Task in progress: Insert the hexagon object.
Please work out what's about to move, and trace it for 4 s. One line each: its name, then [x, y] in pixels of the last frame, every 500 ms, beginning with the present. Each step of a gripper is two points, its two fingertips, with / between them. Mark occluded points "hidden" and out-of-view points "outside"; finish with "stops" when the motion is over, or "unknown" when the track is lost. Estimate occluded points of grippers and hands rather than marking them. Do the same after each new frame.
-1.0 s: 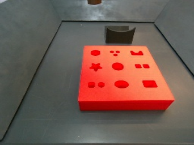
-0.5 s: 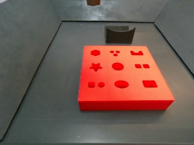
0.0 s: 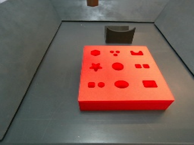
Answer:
brown hexagonal peg: [92, 1] [97, 3] [97, 20] [98, 31] [96, 37] [95, 40] [93, 43] [92, 48] [90, 53]
red board with shaped holes: [121, 74] [121, 74] [121, 74] [121, 74] [121, 74] [120, 74] [119, 74] [117, 74] [115, 74]
gripper: outside outside [103, 16]/[90, 16] [106, 28]/[93, 29] [102, 34]/[90, 34] [101, 36]/[89, 36] [99, 39]/[87, 39] [97, 45]/[86, 45] [95, 50]/[84, 50]

